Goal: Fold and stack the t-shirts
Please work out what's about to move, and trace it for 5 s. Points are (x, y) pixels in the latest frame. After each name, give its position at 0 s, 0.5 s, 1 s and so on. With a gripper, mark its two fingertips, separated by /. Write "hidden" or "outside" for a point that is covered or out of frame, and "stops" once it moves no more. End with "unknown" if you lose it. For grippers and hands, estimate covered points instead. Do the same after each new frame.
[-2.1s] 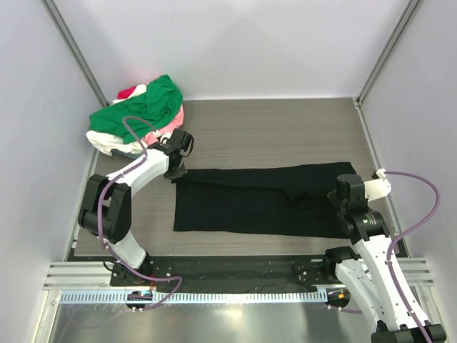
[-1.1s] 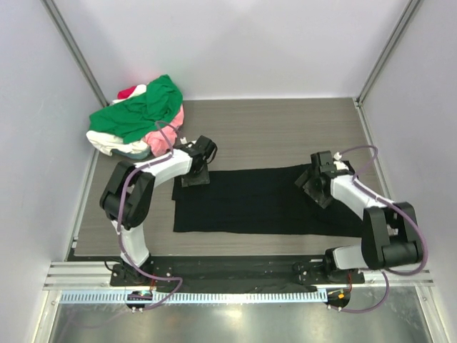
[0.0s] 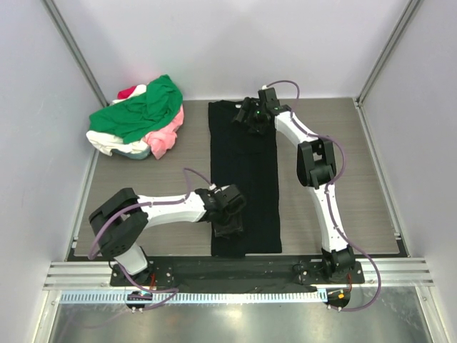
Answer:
black t-shirt: (244, 177) (244, 177) (244, 177) (244, 177) (244, 177) (244, 177) (244, 165) (244, 152) stops
robot's left gripper: (230, 236)/(242, 234) (213, 217)/(233, 213) (196, 242)/(213, 236) (200, 245)/(214, 240) (209, 245)/(217, 241) (215, 246)/(215, 246) (216, 200)/(216, 200) (214, 162)/(214, 162) (213, 155)/(213, 155) (197, 136)/(207, 129) (190, 179)/(202, 174)
robot's right gripper: (233, 123)/(248, 132) (244, 118)/(263, 127) (272, 229)/(289, 234) (273, 245)/(282, 247) (276, 247)/(277, 247) (279, 248)/(279, 248) (277, 204)/(278, 204) (281, 165)/(282, 165) (276, 157)/(277, 157) (268, 121)/(285, 127) (242, 173)/(257, 174)

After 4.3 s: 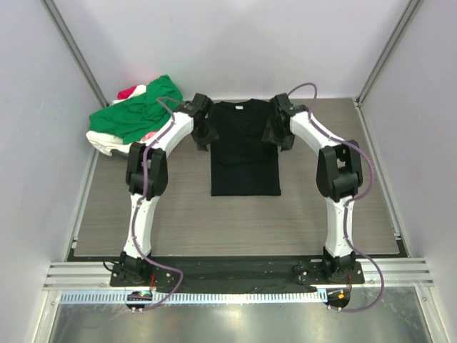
black t-shirt: (244, 148) (244, 148) (244, 148) (244, 148) (244, 148) (244, 148) (244, 148) (244, 148) (244, 154) (241, 166) (236, 180)
robot's left gripper: (209, 149)/(218, 145) (194, 154)/(205, 148) (177, 184)/(189, 181) (176, 191)/(189, 188) (193, 194)/(206, 188) (201, 197)/(212, 191) (206, 193)/(215, 188) (212, 193)/(217, 190) (216, 194)/(216, 194) (214, 208)/(214, 208) (200, 214)/(200, 214)
robot's right gripper: (267, 145)/(282, 149) (261, 145)/(277, 149) (242, 175)/(255, 175) (241, 127)/(255, 129) (269, 180)/(284, 185) (272, 192)/(281, 196) (277, 194)/(278, 194) (276, 194)/(277, 194) (275, 194)/(276, 194) (282, 206)/(283, 207) (284, 209)/(284, 210)

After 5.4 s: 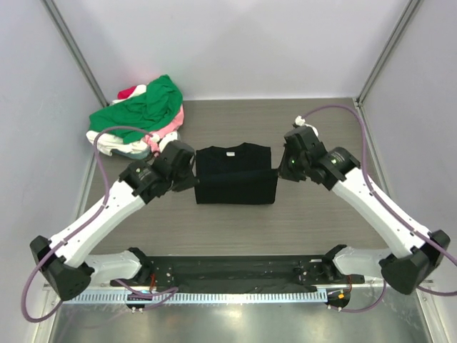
black t-shirt: (235, 174) (234, 173) (234, 165) (235, 164) (240, 166) (246, 170) (246, 171) (248, 170) (269, 156) (307, 130) (310, 130)
robot's left gripper: (194, 180)/(194, 180) (194, 153)/(194, 153) (195, 135)/(200, 132) (185, 145)/(197, 139) (174, 181)/(187, 175) (163, 195)/(177, 190) (160, 198)/(175, 193) (160, 197)/(175, 192) (160, 197)/(174, 193) stops
robot's right gripper: (279, 173)/(280, 173) (275, 149)/(276, 149) (267, 137)/(269, 138) (257, 145)/(271, 149) (251, 182)/(258, 184) (260, 175)/(279, 180) (270, 151)/(289, 155) (275, 158)/(284, 160) (297, 150)/(298, 150) (326, 110)/(345, 114) (265, 110)/(281, 116)

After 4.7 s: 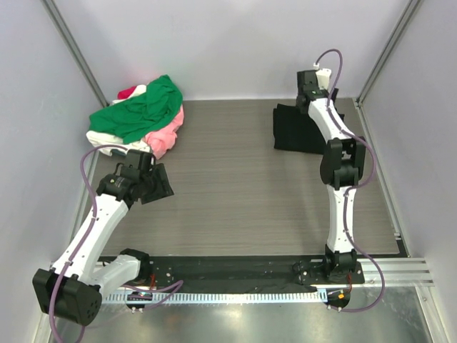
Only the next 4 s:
black t-shirt: (308, 130) (310, 130) (321, 130) (333, 130) (333, 130) (334, 125) (337, 118) stops
robot's left gripper: (159, 196)/(172, 192) (157, 196)/(170, 191) (157, 196)/(169, 192) (157, 196)/(169, 192) (157, 195)/(169, 191) (157, 195)/(169, 191) (155, 196)/(167, 191) (152, 195)/(167, 189) (149, 194)/(166, 188)
robot's right gripper: (308, 106)/(329, 111) (262, 123)/(276, 130) (278, 126)/(293, 131) (286, 131)/(305, 137) (324, 161)/(343, 170) (328, 150)/(344, 159) (329, 137)/(345, 146) (315, 144)/(337, 152) (277, 157)/(300, 163)

